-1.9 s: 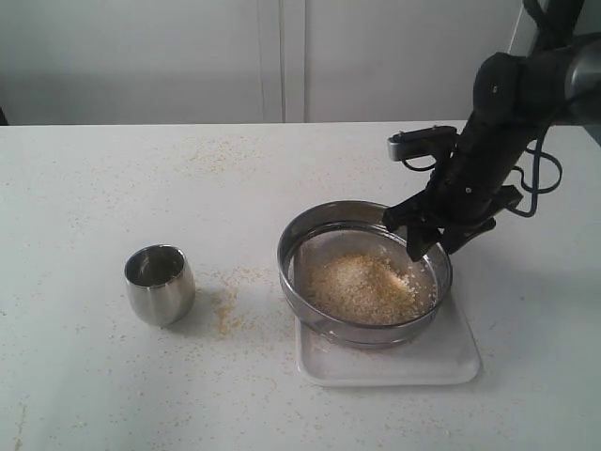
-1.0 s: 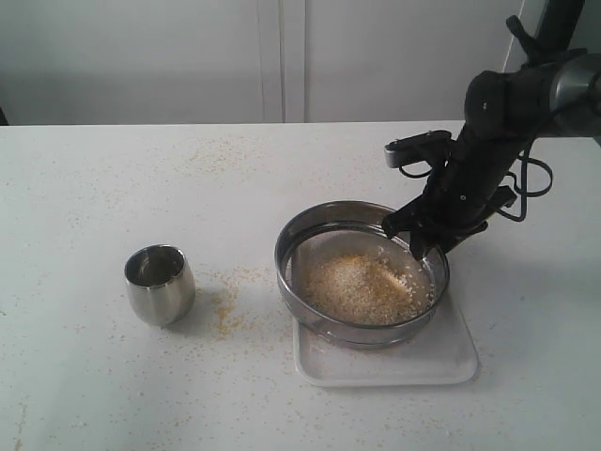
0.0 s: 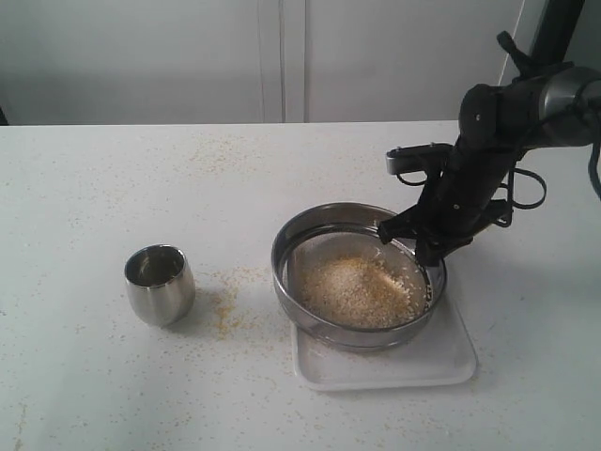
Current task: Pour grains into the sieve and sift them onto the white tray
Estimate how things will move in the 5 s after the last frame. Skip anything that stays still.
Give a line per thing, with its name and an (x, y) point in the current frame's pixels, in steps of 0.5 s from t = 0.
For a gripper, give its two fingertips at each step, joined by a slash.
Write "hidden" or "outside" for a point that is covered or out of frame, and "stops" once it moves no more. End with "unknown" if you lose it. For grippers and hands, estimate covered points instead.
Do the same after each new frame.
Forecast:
round metal sieve: (359, 276) (383, 257) (391, 253) (392, 249) (394, 240) (393, 243) (390, 249) (388, 259) (385, 265) (383, 266) (381, 268)
robot's right gripper: (423, 264)/(427, 263) (436, 259)/(440, 258) (453, 238)/(457, 237) (454, 235)/(457, 235) (458, 234)/(461, 234) (458, 241)/(461, 241) (450, 251)/(453, 250) (442, 245)/(445, 245) (452, 242)/(455, 241) (454, 234)/(458, 234) (448, 245)/(451, 244)

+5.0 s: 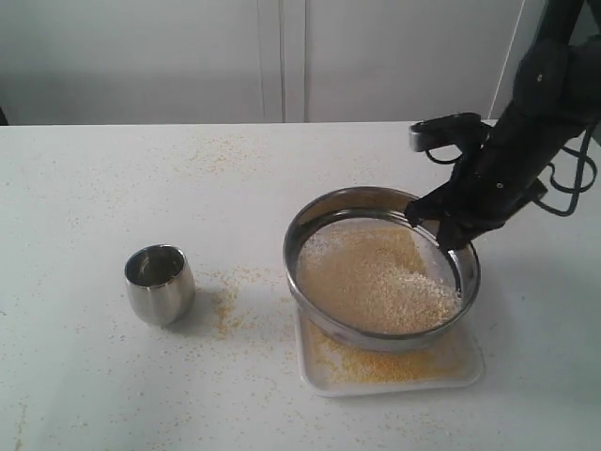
round metal sieve: (381, 268) (385, 254) (389, 240) (391, 211) (395, 194) (394, 253) (371, 248) (394, 246) (380, 259) (371, 261) (375, 250)
robot's right gripper: (448, 245)/(451, 244) (475, 244)/(479, 244) (437, 262)/(440, 261) (456, 216)/(459, 215) (471, 173)/(474, 173) (464, 230)/(468, 229) (435, 242)/(438, 242) (460, 245)/(464, 245) (447, 252)/(450, 252) (439, 241)/(442, 240) (450, 237)/(453, 237)

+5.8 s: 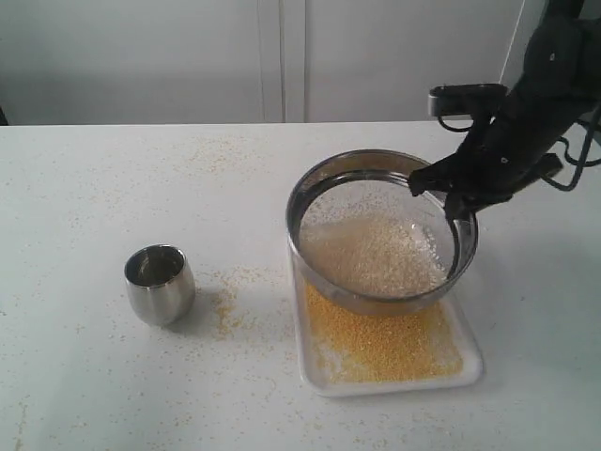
round metal sieve: (382, 232) (369, 267) (381, 275) (384, 248) (379, 259) (371, 285) (370, 284) (373, 265) (376, 246) (377, 236) (378, 227)
robot's right gripper: (445, 221)/(449, 220) (435, 240)/(438, 239) (448, 225)/(451, 224) (444, 241)/(447, 240) (427, 239)/(430, 238) (437, 237)/(441, 236) (430, 243)/(433, 242) (440, 249)/(443, 248) (433, 228)/(436, 228) (421, 242)/(424, 241) (434, 239)/(437, 238)

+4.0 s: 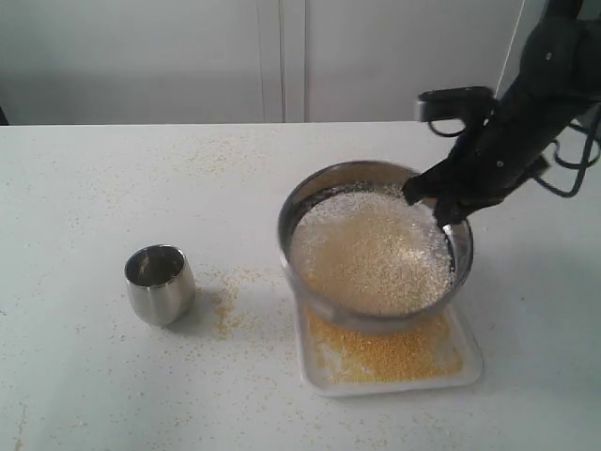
round metal sieve: (376, 246) (377, 236) (378, 227) (378, 210) (378, 179) (389, 190) (381, 206) (380, 233) (384, 250) (388, 258) (382, 250)
robot's right gripper: (433, 228)/(436, 228) (421, 242)/(424, 241) (434, 239)/(437, 238) (433, 217)/(436, 216) (450, 152)/(454, 152) (465, 165)/(469, 164) (457, 175)/(460, 174) (455, 246)/(458, 246) (463, 234)/(467, 234) (452, 240)/(456, 239) (461, 234)/(465, 233)

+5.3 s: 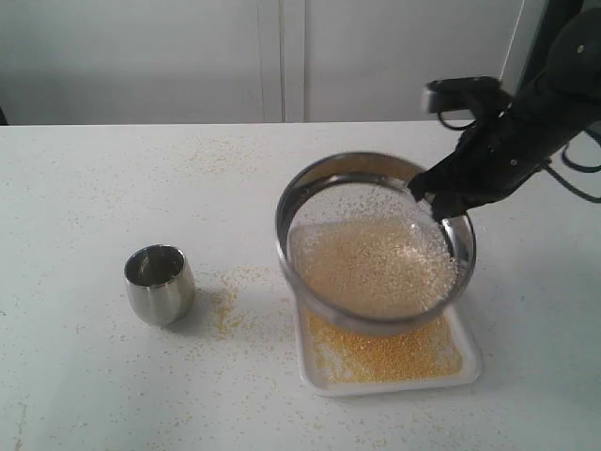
round metal sieve: (376, 242) (349, 263) (302, 308) (260, 342) (217, 375) (194, 381) stops
robot's right gripper: (436, 219)/(439, 218) (413, 241)/(416, 241) (358, 273)/(361, 272) (304, 311)/(307, 308) (278, 336)/(281, 333) (267, 333)/(270, 331) (264, 335)/(270, 331) (252, 330)/(276, 315) (250, 291)/(263, 283) (408, 234)/(408, 234) (513, 239)/(514, 239)

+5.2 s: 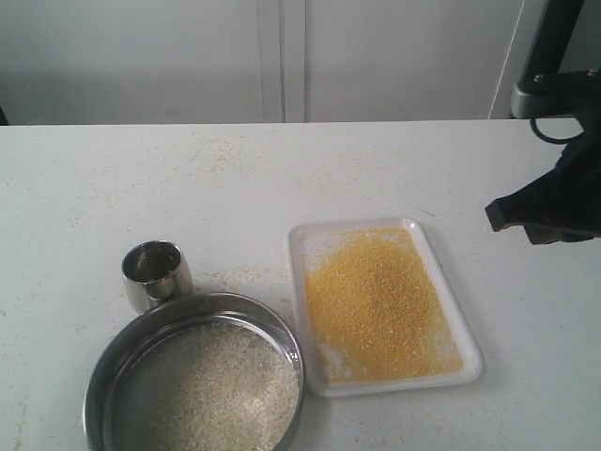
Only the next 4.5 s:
robot's right gripper: (533, 234)/(533, 234) (570, 213)/(570, 213) outside stops

